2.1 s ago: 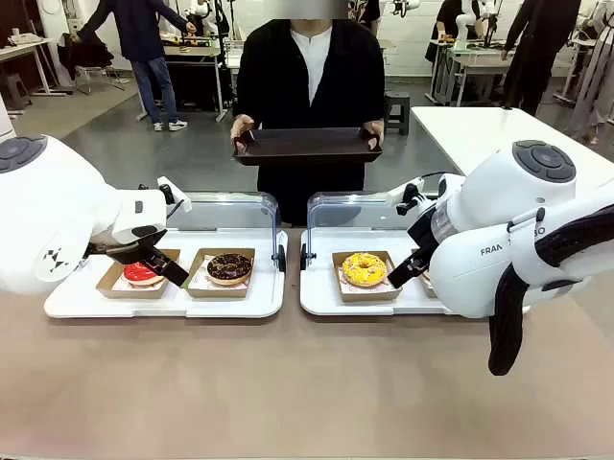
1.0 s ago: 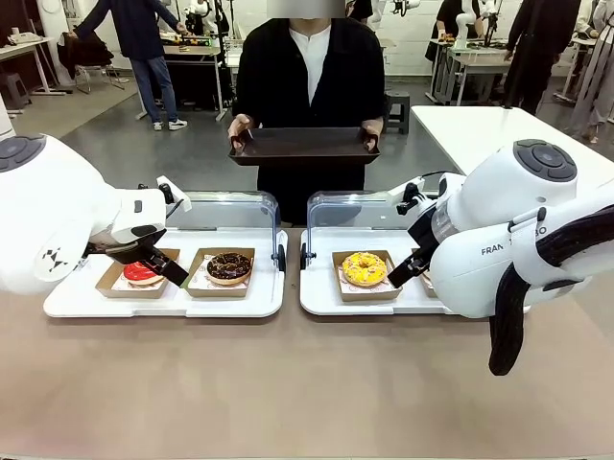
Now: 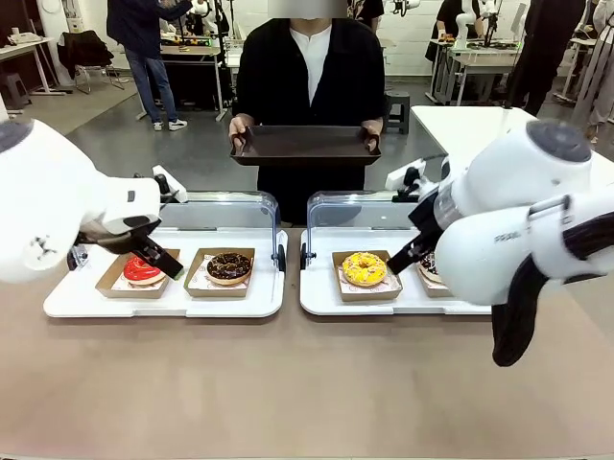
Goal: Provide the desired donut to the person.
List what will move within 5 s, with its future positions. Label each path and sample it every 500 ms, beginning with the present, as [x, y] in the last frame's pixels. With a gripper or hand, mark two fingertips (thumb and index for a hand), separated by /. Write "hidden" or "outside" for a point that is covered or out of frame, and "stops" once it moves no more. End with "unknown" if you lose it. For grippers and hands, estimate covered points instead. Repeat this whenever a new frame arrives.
dark serving tray: [305, 145] [307, 143] [310, 142] [312, 140] [302, 140] [297, 139] [296, 142] [296, 143] [294, 144] [289, 145] [280, 143]
hand on the left: [243, 128]/[239, 148] [247, 126]/[241, 146] [250, 123]/[242, 144] [254, 121]/[244, 142] [246, 125]/[234, 142] [242, 124]/[229, 140] [240, 126]/[229, 145] [240, 126]/[228, 145] [239, 127]/[228, 145] [237, 127]/[225, 146] [232, 124]/[218, 144]
hand on the right: [367, 128]/[372, 149] [369, 127]/[374, 148] [370, 126]/[375, 147] [371, 126]/[377, 147] [363, 125]/[369, 144] [360, 123]/[364, 142] [360, 125]/[364, 145] [360, 125]/[364, 146] [357, 116]/[362, 131] [351, 105]/[357, 113] [350, 144]/[355, 171]
robot's left gripper: [179, 276]/[149, 254] [123, 228]/[95, 200] [88, 208]/[57, 181] [88, 208]/[58, 181] [61, 180]/[55, 161] [20, 165]/[29, 145] [12, 172]/[25, 152] outside/[22, 162] stops
robot's right gripper: [424, 248]/[391, 270] [493, 189]/[454, 215] [553, 203]/[514, 231] [556, 199]/[516, 225] [574, 172]/[562, 184] [601, 151]/[612, 159] [596, 172]/[612, 181] [601, 169]/outside stops

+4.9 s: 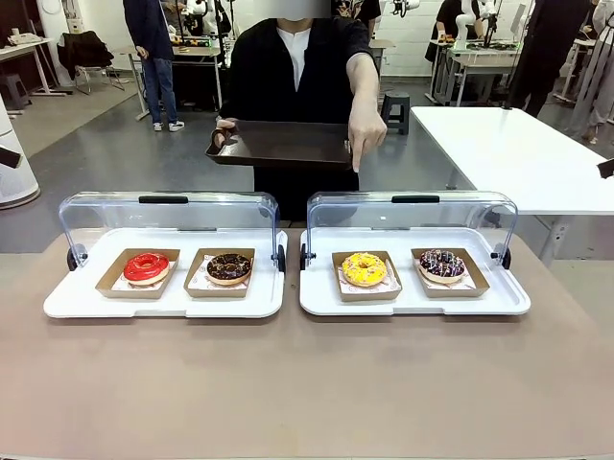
robot's right gripper: [602, 172]/outside [602, 172]/outside [602, 172]/outside [603, 173]/outside [601, 173]/outside [517, 189]/[528, 205] [460, 241]/[472, 267] [448, 272]/[460, 301] [448, 272]/[459, 301] [444, 273]/[456, 303] [400, 266]/[411, 297]

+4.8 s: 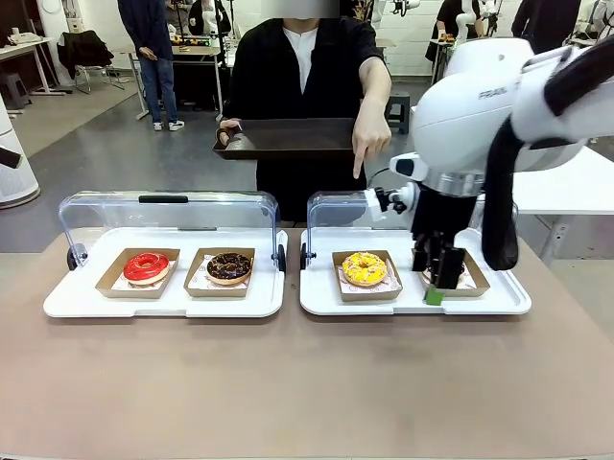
hand on the right: [354, 151]/[356, 177] [353, 152]/[355, 178] [353, 152]/[355, 178] [353, 152]/[355, 179] [354, 152]/[356, 179] [354, 153]/[357, 179] [355, 153]/[358, 179] [356, 153]/[359, 179] [356, 142]/[359, 162] [358, 115]/[364, 123] [362, 127]/[364, 149]
robot's right gripper: [417, 272]/[430, 304] [385, 255]/[392, 284] [385, 250]/[390, 278] [384, 250]/[390, 278] [385, 259]/[393, 288] [386, 270]/[396, 299] [384, 270]/[394, 299] [386, 272]/[395, 299] [386, 281]/[391, 296] [389, 289]/[389, 289] [390, 288]/[390, 289]

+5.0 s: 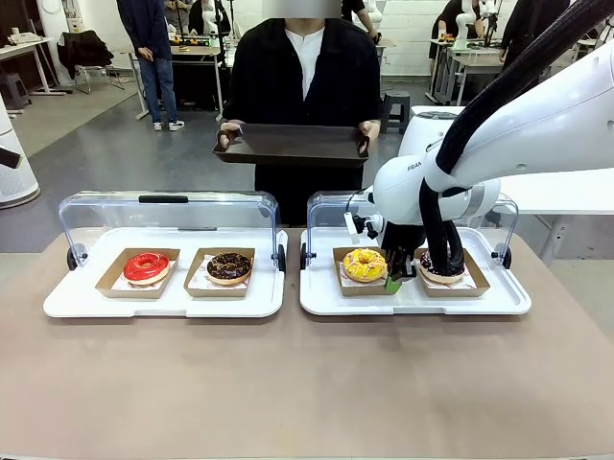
yellow donut in cardboard box: [366, 270] [361, 272] [360, 264] [356, 234] [356, 212] [356, 190] [355, 178] [352, 178] [352, 178] [345, 163] [321, 153]
dark serving tray: [291, 145] [292, 145] [290, 143] [290, 142] [289, 148] [289, 155] [289, 160] stops
hand on the left: [238, 126]/[224, 146] [237, 127]/[224, 146] [232, 126]/[224, 143] [231, 126]/[224, 143] [226, 131]/[218, 149] [222, 136]/[212, 155] [219, 140]/[208, 160] stops
hand on the right: [362, 127]/[364, 149] [358, 128]/[363, 149] [357, 128]/[363, 147] [357, 128]/[363, 147] [361, 133]/[367, 152] [364, 138]/[372, 157] [367, 141]/[374, 161] [369, 142]/[375, 162] stops
robot's right gripper: [390, 288]/[390, 289] [385, 287]/[386, 287] [386, 272]/[386, 272] [384, 245]/[384, 246] [378, 207]/[378, 208] [377, 189]/[377, 190] [379, 181]/[379, 181] [377, 181]/[377, 182] [377, 181]/[377, 182] [370, 167]/[370, 167] [333, 148]/[333, 148]

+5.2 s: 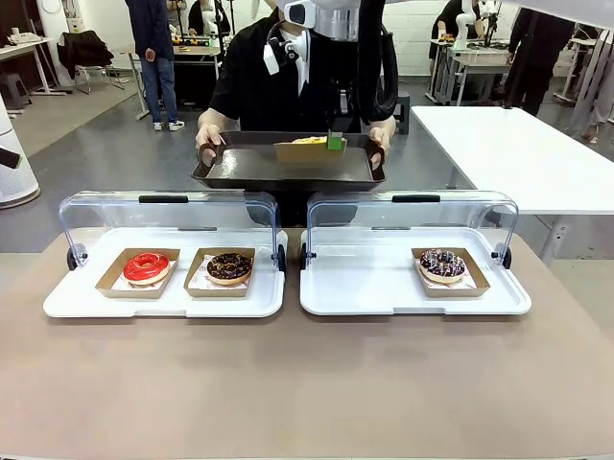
yellow donut in cardboard box: [311, 149] [322, 136] [338, 137] [346, 147] [350, 150] [347, 152] [348, 160] [349, 161] [348, 160] [345, 159] [339, 160]
hand on the left: [219, 142]/[208, 162] [219, 142]/[209, 162] [221, 143]/[210, 162] [220, 142]/[210, 162] [220, 144]/[210, 163] [219, 144]/[209, 163] [220, 145]/[210, 164] [219, 146]/[210, 164] [217, 146]/[208, 164] [214, 146]/[204, 163] [206, 147]/[198, 164]
robot's right gripper: [333, 145]/[333, 146] [342, 127]/[343, 127] [360, 133]/[360, 133] [367, 142]/[367, 142] [372, 147]/[373, 148] [368, 151]/[369, 151] [365, 142]/[371, 155] [365, 142]/[372, 157] [365, 137]/[373, 154] [372, 129]/[378, 146] [392, 138]/[397, 158]

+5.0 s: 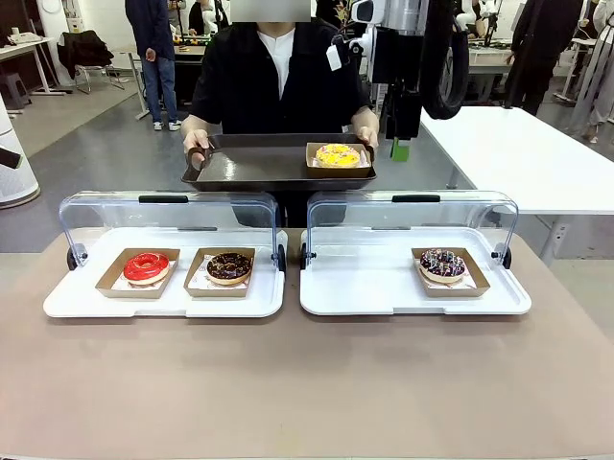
yellow donut in cardboard box: [339, 160] [341, 157] [347, 154] [351, 149] [354, 148] [357, 148] [357, 144] [358, 143] [360, 144] [363, 143] [365, 141]
dark serving tray: [279, 162] [281, 160] [290, 155] [298, 150] [304, 149] [308, 149] [310, 145] [311, 144] [313, 143] [317, 141] [320, 141]
hand on the left: [206, 147]/[198, 164] [208, 145]/[199, 162] [219, 139]/[210, 156] [231, 134]/[224, 149] [240, 132]/[232, 147] [245, 132]/[238, 147] [247, 131]/[239, 145] [248, 130]/[241, 144] [238, 124]/[234, 141] [227, 107]/[222, 123] [221, 138]/[227, 159]
hand on the right: [365, 138]/[369, 158] [366, 137]/[370, 157] [370, 134]/[376, 153] [371, 133]/[376, 150] [373, 133]/[378, 149] [376, 133]/[380, 149] [376, 130]/[381, 147] [374, 128]/[381, 146] [375, 128]/[382, 146] stops
robot's right gripper: [392, 138]/[397, 158] [393, 141]/[398, 163] [393, 141]/[397, 163] [393, 141]/[397, 163] [401, 100]/[407, 110] [483, 83]/[506, 89] [525, 88]/[534, 97] [521, 99]/[528, 107] [523, 97]/[531, 106] [508, 131]/[525, 141] [507, 146]/[528, 161]

